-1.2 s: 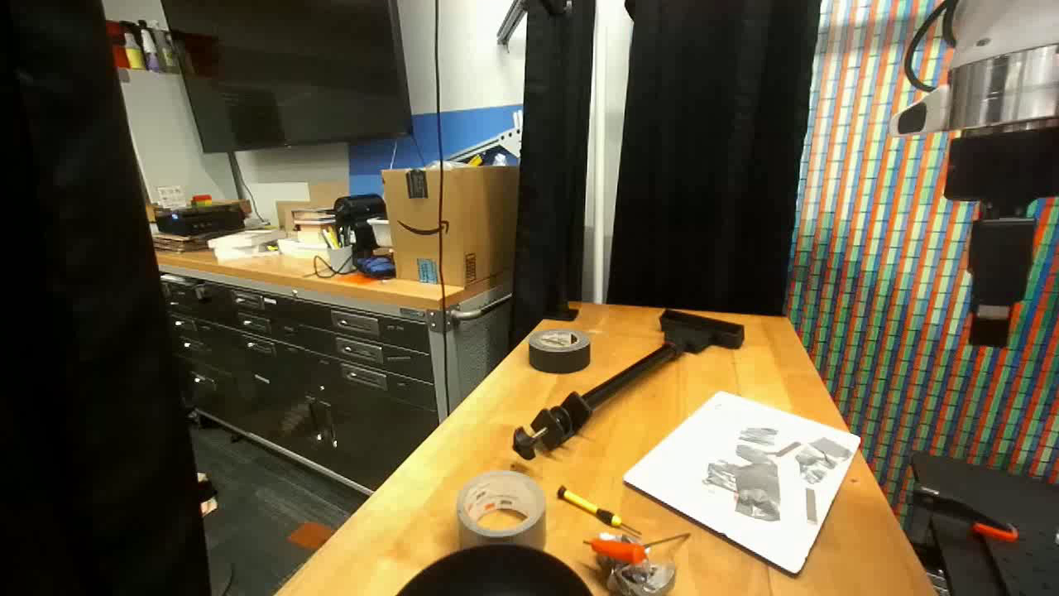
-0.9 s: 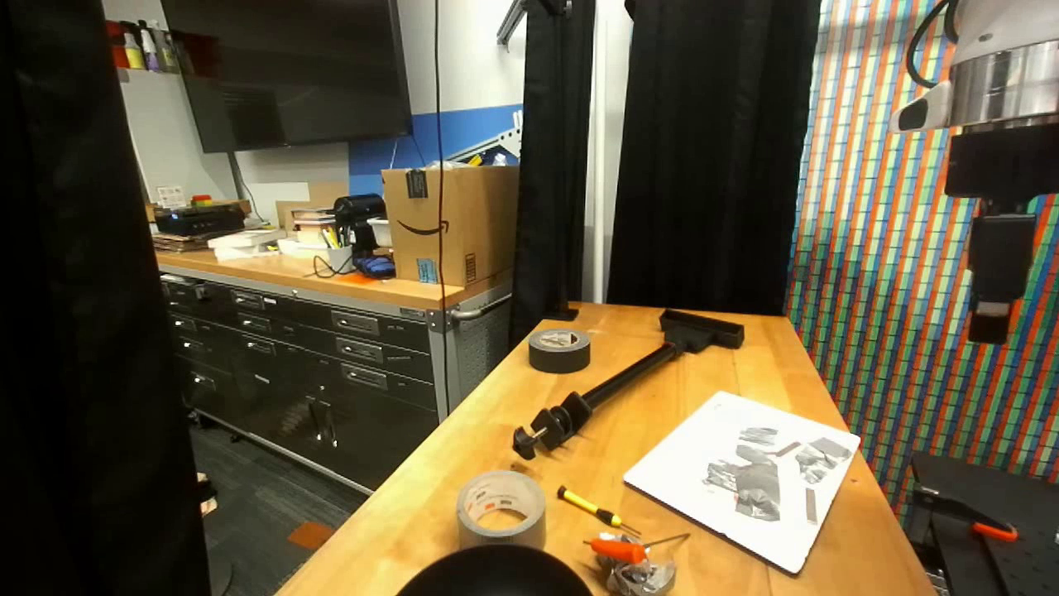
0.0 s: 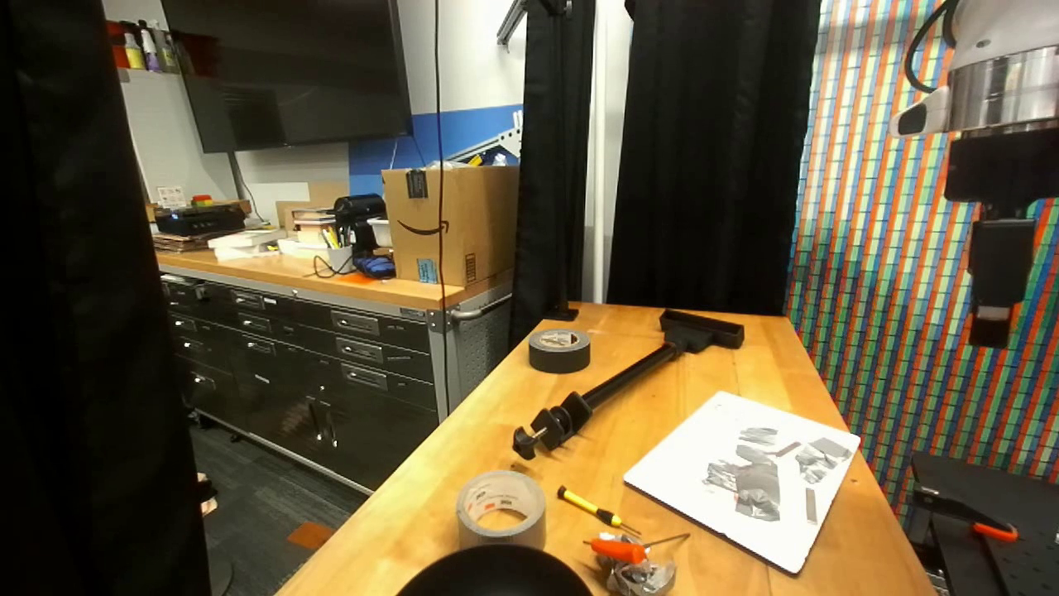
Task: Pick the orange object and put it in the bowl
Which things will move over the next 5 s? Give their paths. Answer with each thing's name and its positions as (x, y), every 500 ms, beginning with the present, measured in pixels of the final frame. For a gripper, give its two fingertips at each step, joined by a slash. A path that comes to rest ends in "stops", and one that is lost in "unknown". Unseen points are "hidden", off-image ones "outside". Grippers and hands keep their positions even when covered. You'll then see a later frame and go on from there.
gripper: (982, 313)/(983, 344) (1007, 304)/(986, 325) (916, 324)/(846, 329) (818, 390)/(716, 391) (794, 501)/(680, 497) (712, 521)/(616, 503) (692, 532)/(604, 509) (698, 579)/(604, 552) (680, 571)/(596, 543) (665, 574)/(609, 554) (644, 571)/(630, 567)

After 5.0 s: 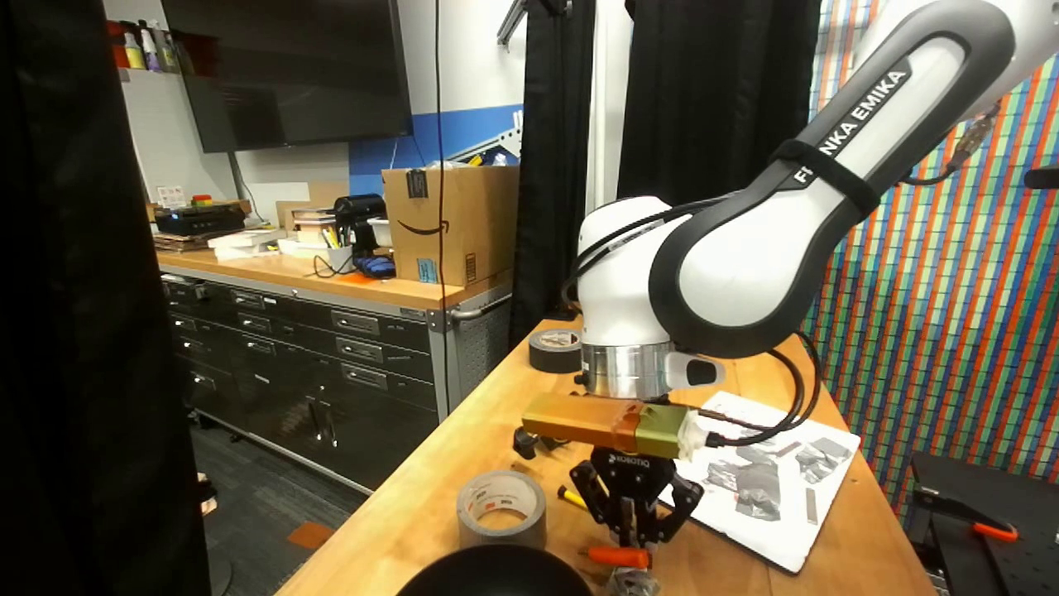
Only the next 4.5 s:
orange T-handle hex key: (619, 555) (626, 516) (634, 478) (636, 443) (572, 470) (515, 527) (496, 583) hidden hidden hidden
crumpled gray duct tape: (630, 583) (639, 546) (647, 509) (652, 476) (590, 504) (537, 556) (520, 594) (511, 578) stops
gripper: (644, 571)/(630, 567) (641, 567)/(629, 563) (644, 497)/(632, 494) (658, 457)/(642, 455) (589, 474)/(572, 473) (537, 526)/(521, 526) (514, 592)/(496, 592) outside stops

